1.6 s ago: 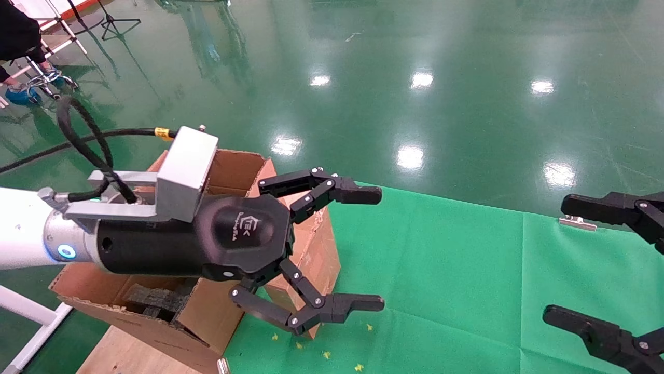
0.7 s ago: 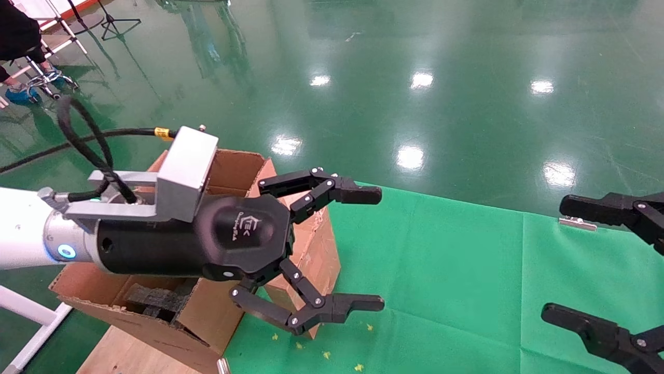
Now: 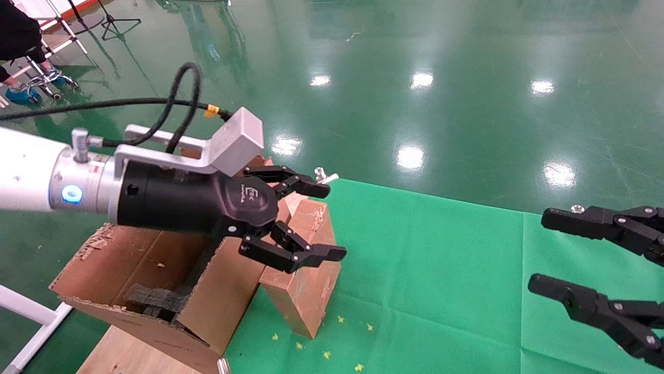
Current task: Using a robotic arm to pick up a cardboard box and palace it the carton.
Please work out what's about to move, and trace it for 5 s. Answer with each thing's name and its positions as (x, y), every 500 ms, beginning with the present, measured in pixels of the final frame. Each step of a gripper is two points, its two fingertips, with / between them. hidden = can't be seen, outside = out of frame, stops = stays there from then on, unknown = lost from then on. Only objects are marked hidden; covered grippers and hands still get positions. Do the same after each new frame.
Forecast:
small cardboard box: (301, 268) (301, 268) (301, 268) (301, 268) (301, 268) (301, 268) (301, 267) (282, 190) (258, 94) (188, 87) (138, 160)
robot's left gripper: (338, 257)/(331, 204) (327, 249)/(317, 202) (319, 240)/(301, 206) (312, 255)/(289, 226) (311, 273)/(288, 244) (311, 275)/(288, 248) (310, 273)/(293, 252) (310, 250)/(301, 241) (272, 104)/(266, 101) (142, 91)/(136, 88) (110, 162)/(104, 160)
robot's right gripper: (646, 319)/(655, 249) (637, 291)/(641, 266) (636, 281)/(637, 275) (636, 280)/(637, 275) (636, 283)/(638, 273) (638, 299)/(644, 260) (653, 329)/(663, 243) outside stops

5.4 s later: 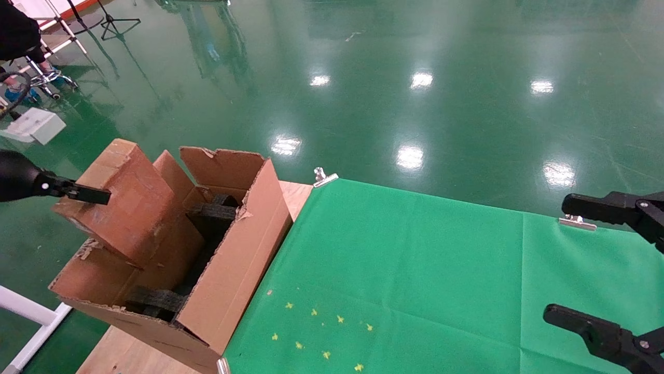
small cardboard box: (118, 204) (136, 232) (144, 242) (149, 250) (154, 257) (157, 263) (158, 266) (158, 265) (170, 268) (186, 273) (186, 273)
robot's left gripper: (113, 193)/(108, 191) (122, 218)/(117, 216) (133, 236)/(128, 234) (142, 248)/(138, 246) (150, 255)/(146, 254) (152, 261)/(148, 259) (152, 259)/(148, 257) (152, 258)/(147, 256) (155, 250)/(141, 245) (174, 195)/(148, 191) (196, 108)/(179, 126)

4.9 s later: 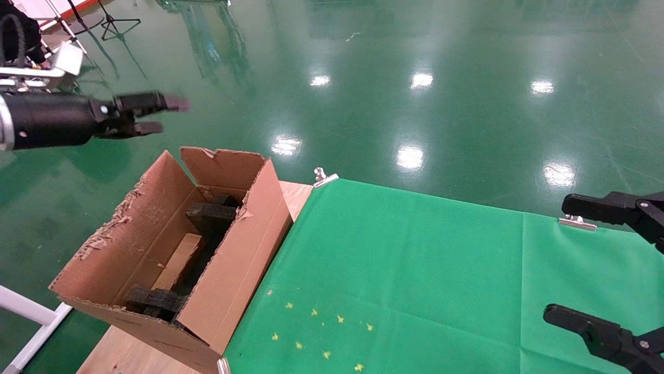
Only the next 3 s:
robot's left gripper: (194, 122)/(173, 135) (204, 95)/(191, 116) (243, 104)/(227, 110) (291, 131)/(276, 116) (333, 181)/(323, 140) (372, 272)/(370, 191) (382, 311)/(383, 214)

